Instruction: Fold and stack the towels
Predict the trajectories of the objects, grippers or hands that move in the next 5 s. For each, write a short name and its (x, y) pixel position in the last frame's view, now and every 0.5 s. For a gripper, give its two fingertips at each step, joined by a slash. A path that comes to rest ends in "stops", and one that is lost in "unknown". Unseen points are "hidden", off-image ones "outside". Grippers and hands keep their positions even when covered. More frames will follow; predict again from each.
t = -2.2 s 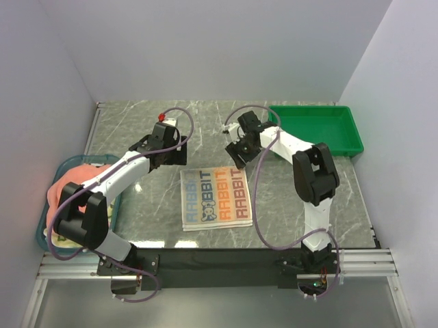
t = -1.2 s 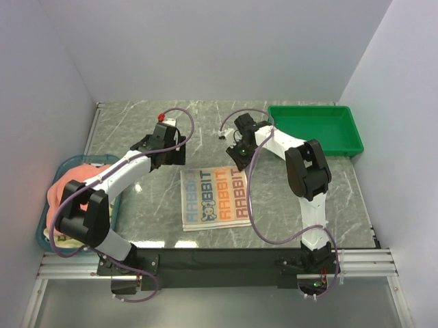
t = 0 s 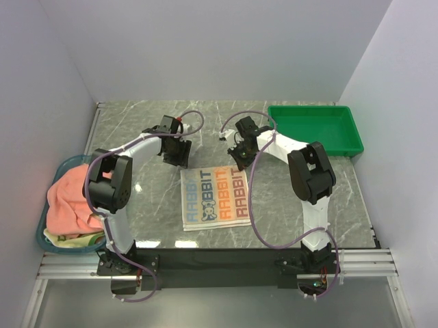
rabbit print towel: (216, 198) (216, 198) (216, 198) (215, 198) (214, 192) (211, 178) (211, 175) (212, 182) (212, 185) stops
robot's left gripper: (178, 165)/(187, 167) (179, 169)/(187, 171) (180, 170)/(186, 172) (185, 172)/(185, 172) (182, 165)/(182, 165) (178, 150)/(178, 150) (176, 153)/(176, 153) (177, 169)/(177, 169) (178, 181)/(178, 181) (166, 189)/(183, 184) (178, 180)/(192, 175)
robot's right gripper: (239, 170)/(239, 170) (239, 170)/(239, 170) (239, 170)/(239, 170) (239, 170)/(239, 170) (240, 164)/(240, 164) (238, 147)/(238, 147) (240, 152)/(240, 152) (242, 166)/(242, 166) (243, 177)/(243, 177) (245, 189)/(252, 184) (237, 170)/(242, 169)

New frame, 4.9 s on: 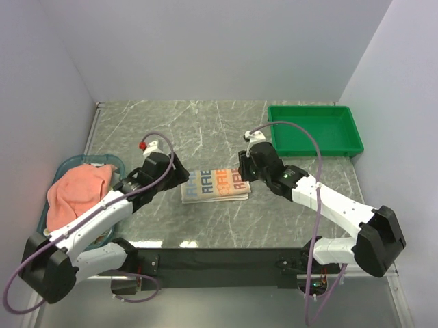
rabbit print towel: (215, 186) (215, 186) (216, 185) (216, 185) (218, 186) (218, 188) (218, 188) (218, 189) (217, 189) (212, 189) (203, 190)
robot's left gripper: (172, 180)/(188, 173) (183, 192)/(195, 187) (180, 198)/(191, 193) (185, 197)/(186, 197) (185, 198)/(186, 197) (184, 199)/(187, 198) (186, 182)/(198, 177) (194, 196)/(201, 192) (189, 198)/(195, 193) (190, 196)/(195, 192) (177, 197)/(190, 187)
robot's right gripper: (238, 170)/(245, 168) (236, 185)/(242, 186) (245, 180)/(252, 182) (245, 185)/(249, 187) (249, 185)/(249, 185) (251, 196)/(254, 198) (243, 180)/(249, 182) (234, 195)/(239, 198) (234, 188)/(239, 191) (230, 174)/(236, 178) (237, 162)/(247, 167)

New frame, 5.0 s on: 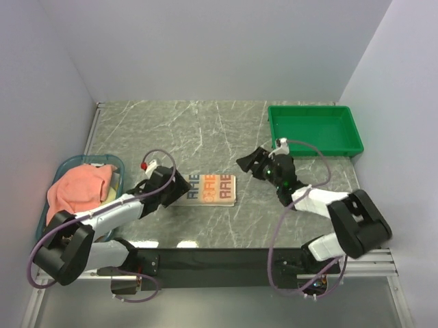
rabbit print towel: (203, 190) (203, 190) (203, 190) (203, 190) (201, 189) (197, 187) (196, 186) (198, 186) (199, 186) (206, 180) (236, 144)
robot's left gripper: (176, 196)/(190, 186) (209, 182)/(230, 184) (227, 197)/(241, 209) (229, 199)/(236, 205) (229, 202)/(229, 202) (225, 199)/(225, 199) (223, 195)/(223, 195) (226, 195)/(226, 195) (228, 195)/(228, 195) (207, 176)/(230, 180) (155, 158)/(179, 154)
robot's right gripper: (238, 160)/(249, 165) (261, 168)/(279, 175) (272, 183)/(289, 191) (270, 184)/(287, 192) (263, 183)/(278, 191) (240, 187)/(249, 197) (223, 182)/(230, 195) (216, 179)/(221, 191) (217, 188)/(217, 188) (223, 179)/(223, 179) (253, 132)/(253, 132)

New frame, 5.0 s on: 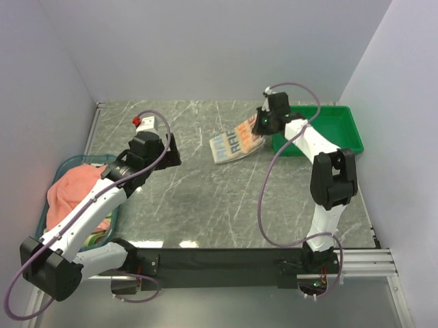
rabbit print towel: (237, 141) (263, 135) (276, 132) (283, 131) (290, 132) (295, 135) (297, 135) (298, 135) (300, 135) (303, 135) (304, 135)
robot's left gripper: (155, 158)/(179, 154) (144, 166)/(168, 162) (141, 165)/(165, 160) (142, 165)/(165, 160) (142, 165)/(166, 160) (142, 166)/(166, 161) (143, 166)/(166, 161) (143, 166)/(167, 162) (144, 166)/(167, 162) (143, 165)/(167, 161) (133, 160)/(156, 151)
robot's right gripper: (253, 132)/(253, 132) (282, 127)/(282, 127) (295, 128)/(295, 128) (302, 129)/(302, 129) (307, 130)/(307, 130) (311, 131)/(311, 131) (315, 131)/(315, 131) (315, 130)/(315, 130) (313, 129)/(323, 126) (324, 121)/(338, 122) (312, 114)/(331, 122)

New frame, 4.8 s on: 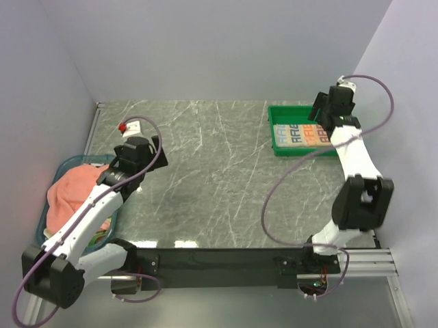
pink panda towel: (79, 200) (79, 200) (79, 199) (98, 171) (121, 135) (211, 136) (222, 169) (225, 183) (223, 183) (222, 182) (223, 171)
robot's left gripper: (138, 161)/(162, 155) (112, 171)/(133, 156) (88, 186)/(102, 167) (96, 177)/(96, 177) (107, 114)/(107, 114) (203, 116)/(205, 115) (210, 191)/(231, 198) (214, 197)/(234, 203) (232, 208)/(249, 219) (228, 209)/(244, 218) (226, 206)/(228, 207)
robot's right gripper: (315, 115)/(333, 121) (298, 136)/(315, 145) (282, 146)/(296, 153) (280, 152)/(294, 159) (279, 154)/(293, 160) (276, 156)/(291, 160) (264, 168)/(278, 169) (256, 176)/(268, 177) (257, 178)/(268, 178) (256, 179)/(263, 180) (258, 182)/(258, 182)

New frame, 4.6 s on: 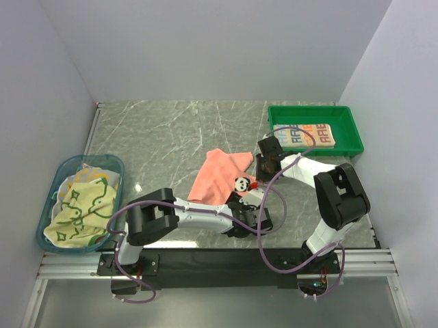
pink panda towel: (222, 182) (223, 167) (223, 151) (230, 143) (243, 164) (224, 176) (215, 174) stops
robot's left gripper: (227, 208)/(242, 216) (223, 205)/(223, 205) (209, 161)/(209, 161) (210, 123)/(210, 123) (216, 137)/(216, 137) (195, 126)/(195, 126) (182, 112)/(196, 113) (160, 122)/(180, 117) (133, 165)/(155, 155) (120, 172)/(142, 161) (119, 172)/(141, 161)
robot's right gripper: (257, 180)/(261, 180) (258, 182)/(258, 182) (254, 134)/(254, 134) (274, 99)/(274, 99) (295, 111)/(295, 111) (249, 114)/(249, 114) (236, 105)/(243, 106) (240, 121)/(249, 122) (205, 201)/(211, 195) (189, 211)/(193, 205) (196, 204)/(197, 202)

